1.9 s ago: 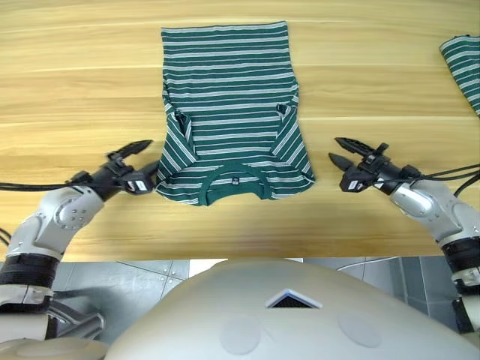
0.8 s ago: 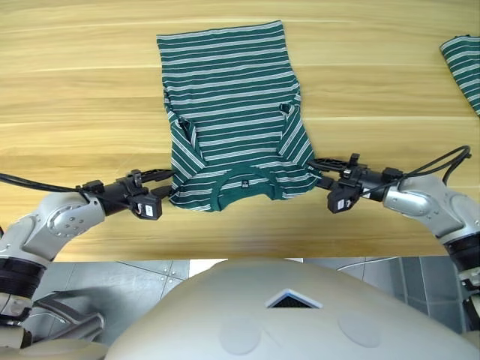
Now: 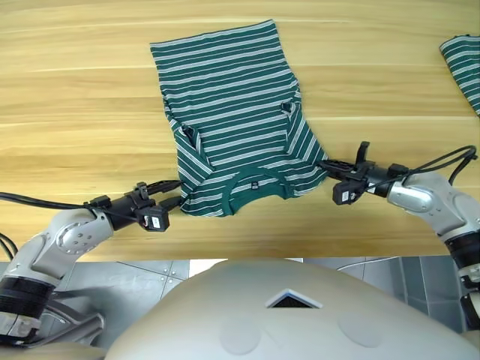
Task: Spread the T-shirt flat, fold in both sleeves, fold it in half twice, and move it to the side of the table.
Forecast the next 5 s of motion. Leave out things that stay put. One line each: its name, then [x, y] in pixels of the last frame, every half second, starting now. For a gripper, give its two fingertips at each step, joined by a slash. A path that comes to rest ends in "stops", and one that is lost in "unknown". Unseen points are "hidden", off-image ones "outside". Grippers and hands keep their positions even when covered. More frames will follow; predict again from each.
green striped T-shirt: [236, 121] [237, 121] [236, 122] [236, 122] [236, 122] [234, 119] [238, 124] [241, 119] [240, 97] [240, 80] [240, 71]
left gripper: [183, 182]/[187, 197] [187, 181]/[189, 198] [194, 191]/[197, 205] [207, 197]/[204, 214] [204, 195]/[201, 205] [194, 188]/[192, 193] [184, 181]/[184, 185] [179, 159]/[180, 163] [184, 117]/[185, 121] [179, 63]/[181, 67] [179, 33]/[182, 36]
right gripper: [317, 163]/[319, 166] [317, 163]/[319, 166] [314, 161]/[316, 166] [314, 161]/[316, 165] [314, 161]/[316, 166] [312, 161]/[314, 165] [312, 178]/[313, 182] [312, 166]/[312, 171] [309, 105]/[309, 110] [304, 55]/[304, 60] [298, 31]/[296, 36]

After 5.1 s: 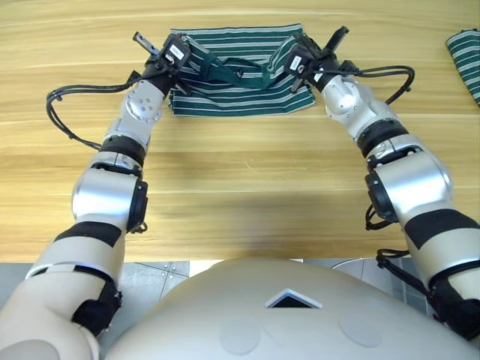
green striped T-shirt: [240, 71] [240, 70] [239, 68] [238, 65] [238, 65] [238, 65] [243, 99] [245, 112] [238, 106] [219, 111] [238, 129]
left gripper: [180, 34]/[183, 38] [176, 36]/[185, 40] [154, 28]/[172, 34] [119, 16]/[148, 21] [113, 20]/[142, 20] [106, 24]/[137, 19] [110, 18]/[143, 12] [151, 4]/[191, 6] [202, 42]/[210, 56] [172, 56]/[183, 73] [138, 37]/[178, 48]
right gripper: [297, 33]/[295, 38] [303, 10]/[290, 30] [266, 28]/[256, 53] [204, 72]/[207, 97] [217, 70]/[222, 94] [230, 67]/[237, 90] [260, 115]/[265, 133] [345, 64]/[323, 91] [339, 40]/[314, 71] [306, 61]/[289, 90] [290, 92]/[280, 117]

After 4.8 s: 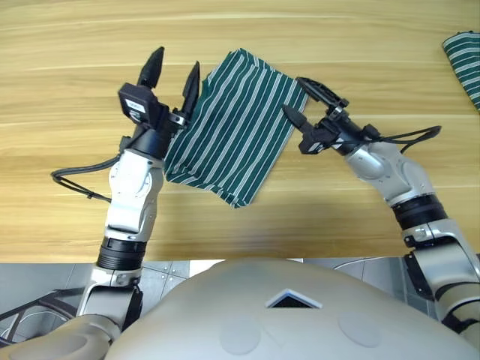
green striped T-shirt: [235, 129] [243, 128] [261, 129] [263, 129] [263, 129] [263, 129] [263, 129] [263, 129] [263, 129] [261, 131] [258, 137]
left gripper: [163, 47]/[198, 61] [87, 17]/[138, 23] [100, 0]/[147, 10] [149, 93]/[163, 118] [174, 115]/[181, 139] [198, 137]/[198, 161] [223, 160]/[215, 182] [226, 169]/[220, 181] [228, 176]/[223, 180] [226, 176]/[222, 181] [219, 184]/[217, 189]
right gripper: [296, 78]/[283, 105] [279, 121]/[274, 142] [288, 144]/[290, 162] [316, 106]/[301, 135] [312, 126]/[303, 152] [308, 145]/[305, 169] [305, 165]/[307, 185] [303, 171]/[306, 187] [300, 177]/[304, 188] [295, 182]/[299, 188] [301, 183]/[304, 188]

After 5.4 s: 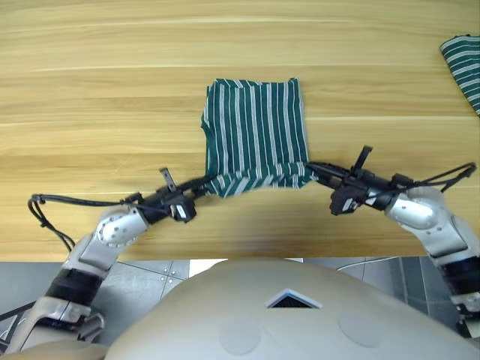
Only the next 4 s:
green striped T-shirt: [256, 135] [259, 116] [260, 100] [260, 98] [263, 91] [274, 86] [333, 102] [463, 147] [469, 151]
left gripper: [214, 177]/[214, 182] [206, 107]/[208, 112] [211, 72]/[213, 76] [198, 57]/[210, 68] [157, 32]/[184, 47] [116, 52]/[145, 53] [88, 70]/[118, 62] [81, 86]/[108, 76] [107, 85]/[134, 78]
right gripper: [306, 164]/[307, 170] [307, 97]/[308, 103] [307, 58]/[305, 71] [308, 37]/[298, 60] [312, 15]/[293, 38] [311, 38]/[287, 55] [359, 71]/[334, 81] [478, 120]/[462, 119] [416, 0]/[379, 0]

